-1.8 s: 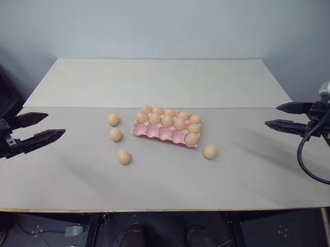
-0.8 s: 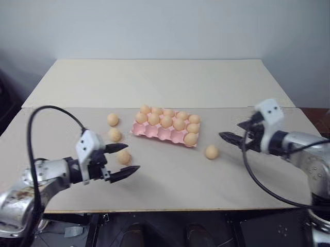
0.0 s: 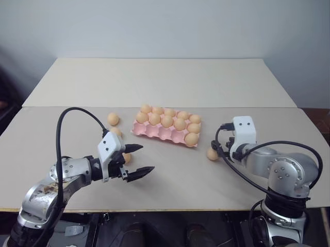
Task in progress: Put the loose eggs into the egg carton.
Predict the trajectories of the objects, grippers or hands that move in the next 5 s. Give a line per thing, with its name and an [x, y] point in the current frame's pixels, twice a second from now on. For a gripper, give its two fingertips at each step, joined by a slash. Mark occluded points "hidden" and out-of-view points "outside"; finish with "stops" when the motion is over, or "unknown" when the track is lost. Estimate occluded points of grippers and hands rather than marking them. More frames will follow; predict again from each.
brown egg: [213, 153] [221, 157] [224, 154] [223, 150] [219, 148] [219, 149] [203, 125] [183, 121] [175, 127] [177, 134] [177, 134]
left gripper: [155, 167]/[143, 146] [154, 167]/[143, 147] [154, 168]/[143, 147] [154, 168]/[143, 147] [154, 168]/[143, 147] [153, 167]/[142, 147] [145, 159]/[131, 140] [143, 157]/[128, 140] [144, 158]/[128, 141] [136, 154]/[120, 137] [93, 154]/[76, 139]
right gripper: [212, 144]/[232, 138] [208, 149]/[228, 144] [212, 152]/[232, 146] [214, 155]/[235, 148] [213, 154]/[233, 147] [211, 152]/[227, 146] [194, 128]/[209, 122] [175, 127]/[190, 119] [167, 131]/[182, 124] [167, 129]/[186, 119] [204, 123]/[218, 107]

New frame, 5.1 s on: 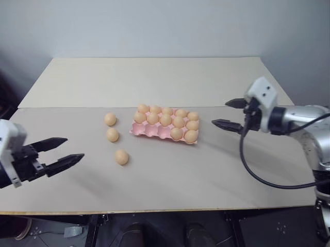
brown egg: [122, 157] [126, 156] [127, 156] [128, 155] [129, 150] [144, 128] [169, 120] [170, 129] [170, 131] stops
brown egg: [110, 119] [115, 119] [116, 118] [118, 118] [118, 118] hidden [118, 118] [118, 118] [117, 118] stops
left gripper: [85, 154]/[68, 139] [128, 153]/[106, 150] [134, 152]/[110, 149] [139, 150]/[114, 149] [136, 147]/[122, 146] [152, 126]/[138, 124] [178, 118]/[165, 114] [179, 126]/[164, 122] [164, 124]/[145, 119] [137, 118]/[118, 112] [81, 137]/[62, 127]
right gripper: [211, 121]/[225, 104] [215, 122]/[227, 103] [216, 123]/[228, 104] [217, 125]/[228, 105] [219, 128]/[232, 108] [219, 128]/[232, 108] [220, 129]/[234, 110] [222, 130]/[236, 112] [220, 129]/[234, 110] [217, 127]/[231, 109] [218, 127]/[230, 109]

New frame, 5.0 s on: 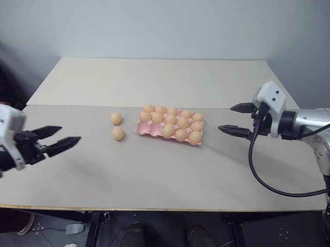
brown egg: [118, 134] [118, 134] [119, 133] [119, 133] [121, 133] [122, 134] [148, 120] [156, 123] [156, 127] stops
left gripper: [81, 137]/[62, 127] [94, 136]/[73, 130] [116, 134]/[96, 129] [130, 131]/[109, 128] [135, 131]/[112, 129] [129, 132]/[114, 130] [158, 119]/[144, 114] [166, 121]/[153, 116] [168, 124]/[150, 118] [159, 117]/[142, 111] [98, 130]/[78, 127]
right gripper: [218, 127]/[230, 109] [220, 125]/[234, 107] [219, 125]/[232, 107] [219, 127]/[232, 108] [215, 135]/[225, 114] [215, 136]/[224, 116] [216, 136]/[226, 114] [219, 138]/[230, 117] stops

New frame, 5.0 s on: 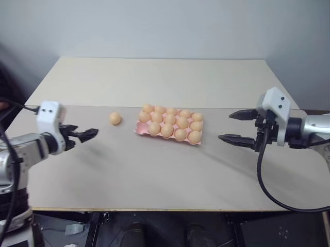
brown egg: [115, 118] [117, 118] [117, 118] [118, 118] [118, 118] [118, 118] [122, 118] [127, 119] [135, 122] [143, 126] [146, 127]
left gripper: [98, 130]/[78, 127] [86, 120]/[64, 113] [107, 112]/[86, 108] [121, 113]/[100, 110] [129, 111]/[109, 109] [132, 116]/[112, 114] [130, 117]/[115, 114] [140, 116]/[124, 114] [147, 119]/[131, 115] [154, 121]/[138, 116] [156, 121]/[140, 116]

